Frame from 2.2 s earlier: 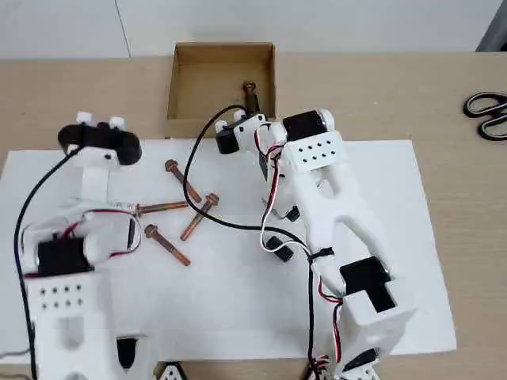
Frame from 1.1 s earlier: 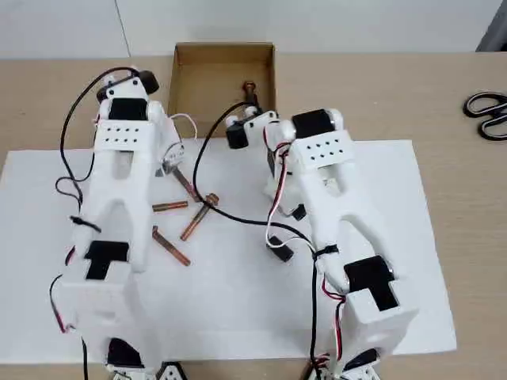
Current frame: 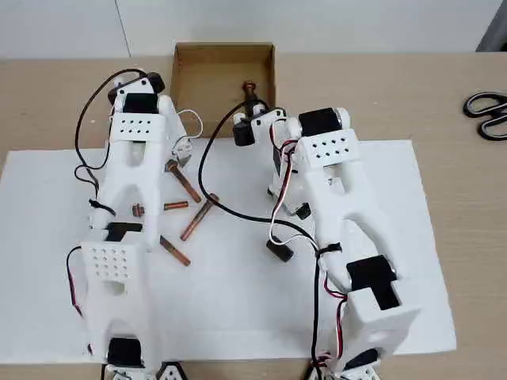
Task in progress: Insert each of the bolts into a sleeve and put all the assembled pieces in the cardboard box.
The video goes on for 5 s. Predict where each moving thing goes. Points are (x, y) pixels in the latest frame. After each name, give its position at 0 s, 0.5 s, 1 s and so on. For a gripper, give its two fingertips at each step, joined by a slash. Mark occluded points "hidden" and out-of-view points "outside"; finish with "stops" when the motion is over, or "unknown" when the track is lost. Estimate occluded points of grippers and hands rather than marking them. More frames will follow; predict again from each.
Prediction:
copper bolt: (183, 180) (184, 183) (181, 186) (174, 169) (149, 120) (129, 137) (131, 178) (152, 194) (182, 205) (204, 215) (209, 218)
black sleeve: hidden hidden hidden hidden hidden (318, 207) hidden hidden (232, 242) (227, 245) (227, 246)
left gripper: (158, 177)/(183, 165) (165, 179)/(181, 174) (166, 179)/(180, 175) (163, 159)/(175, 155) (141, 108)/(155, 107) (119, 128)/(137, 128) (117, 166)/(135, 164) (134, 182)/(151, 177) (162, 194)/(179, 188) (184, 201)/(203, 196) (189, 203)/(209, 199)
right gripper: (303, 199)/(318, 190) (303, 199)/(318, 190) (305, 195)/(320, 186) (311, 196)/(326, 188) (314, 207)/(331, 199) (308, 208)/(327, 199) (297, 210)/(316, 201) (258, 228)/(277, 217) (222, 246)/(241, 233) (216, 248)/(236, 234) (216, 248)/(236, 234)

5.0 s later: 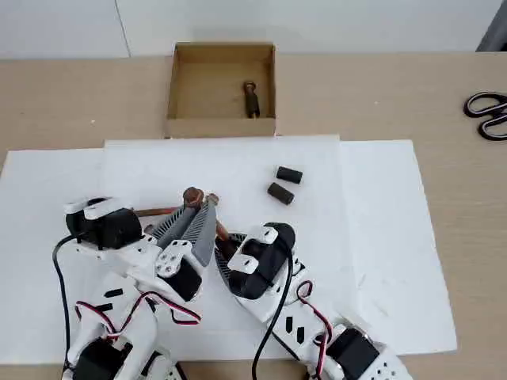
copper bolt: (209, 218) (212, 219) (215, 221) (222, 231) (227, 239) (236, 236) (258, 220) (279, 176) hidden hidden hidden
black sleeve: (227, 246) (229, 245) (230, 244) (230, 243) (230, 243) (238, 240) (259, 224) (280, 180) hidden hidden hidden
left gripper: (189, 203)/(209, 199) (193, 204)/(212, 200) (198, 207)/(217, 205) (208, 219)/(227, 222) (214, 225)/(236, 235) (184, 209)/(211, 218) (143, 197)/(152, 198) (143, 206)/(152, 206) (147, 208)/(156, 208) (151, 210)/(160, 210) (154, 211)/(162, 211)
right gripper: (216, 248)/(236, 234) (218, 246)/(237, 233) (220, 244)/(239, 231) (220, 244)/(239, 230) (220, 243)/(239, 229) (228, 240)/(248, 226) (246, 223)/(267, 213) (266, 176)/(286, 168) (256, 136)/(274, 126) (245, 96)/(262, 84) (239, 80)/(262, 52)

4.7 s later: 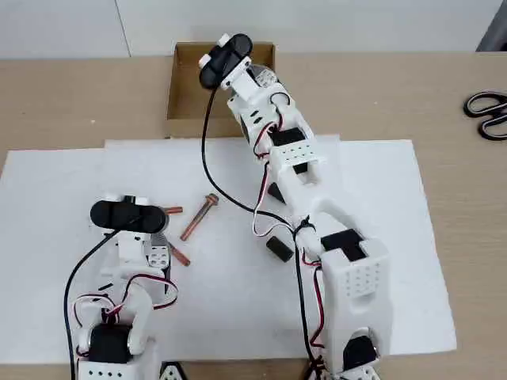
left gripper: (153, 211)/(162, 211) (154, 211)/(162, 211) (154, 211)/(162, 211) (154, 211)/(162, 211) (154, 211)/(162, 211) (154, 211)/(163, 211) (154, 211)/(163, 211) (154, 211)/(163, 211) (150, 208)/(159, 209) (137, 194)/(147, 195) (158, 182)/(168, 184)
right gripper: (241, 80)/(257, 67) (244, 89)/(268, 60) (256, 115)/(284, 91) (279, 172)/(305, 154) (287, 223)/(311, 206) (279, 247)/(304, 228) (272, 254)/(294, 236) (273, 252)/(288, 240) (276, 242)/(291, 231) (286, 229)/(302, 219) (302, 226)/(319, 217)

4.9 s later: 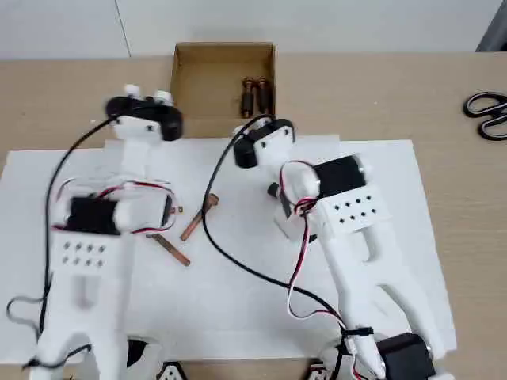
copper bolt: (200, 217) (200, 217) (200, 217) (200, 217) (200, 217) (196, 213) (180, 184) (177, 178) (185, 192) (193, 206) (210, 214)
black sleeve: hidden hidden hidden hidden hidden hidden (334, 231) (312, 233) (274, 237) (236, 240) (236, 239)
left gripper: (153, 180)/(162, 182) (176, 190)/(189, 193) (193, 197)/(209, 203) (197, 201)/(216, 208) (200, 202)/(214, 209) (196, 198)/(207, 203) (173, 172)/(190, 176) (166, 167)/(184, 169) (170, 180)/(188, 178) (174, 192)/(193, 187) (190, 198)/(210, 193)
right gripper: (299, 226)/(316, 217) (311, 223)/(328, 215) (318, 221)/(336, 215) (318, 221)/(336, 215) (318, 221)/(336, 215) (320, 225)/(337, 219) (322, 231)/(341, 222) (300, 235)/(319, 223) (261, 238)/(278, 224) (222, 241)/(238, 224) (221, 239)/(236, 222)

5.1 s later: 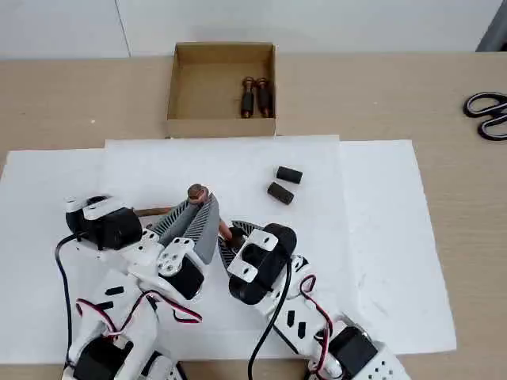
copper bolt: (214, 215) (214, 217) (216, 218) (222, 222) (227, 236) (227, 241) (237, 239) (257, 227) (278, 215) (294, 206) hidden
black sleeve: (236, 239) (231, 245) (232, 245) (234, 245) (234, 242) (231, 245) (239, 242) (259, 230) (279, 219) (295, 210) hidden
left gripper: (193, 199)/(213, 195) (195, 199)/(214, 196) (198, 201)/(216, 198) (204, 206)/(223, 204) (214, 227)/(233, 231) (214, 232)/(234, 240) (215, 229)/(235, 246) (195, 221)/(211, 233) (174, 214)/(187, 220) (159, 209)/(168, 210) (161, 210)/(169, 212)
right gripper: (220, 238)/(235, 222) (217, 244)/(234, 226) (218, 244)/(234, 226) (219, 243)/(235, 225) (220, 240)/(236, 223) (218, 243)/(234, 226) (223, 238)/(237, 220) (243, 226)/(259, 211) (262, 213)/(281, 201) (275, 193)/(295, 183) (259, 142)/(278, 133)

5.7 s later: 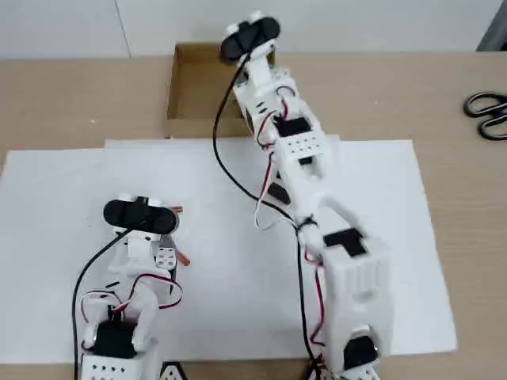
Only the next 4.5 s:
right gripper: (238, 71)/(254, 63) (236, 78)/(256, 62) (234, 84)/(258, 61) (242, 95)/(270, 68) (260, 111)/(285, 89) (271, 145)/(296, 126) (276, 178)/(301, 160) (276, 192)/(300, 173) (276, 198)/(297, 179) (276, 198)/(293, 182)

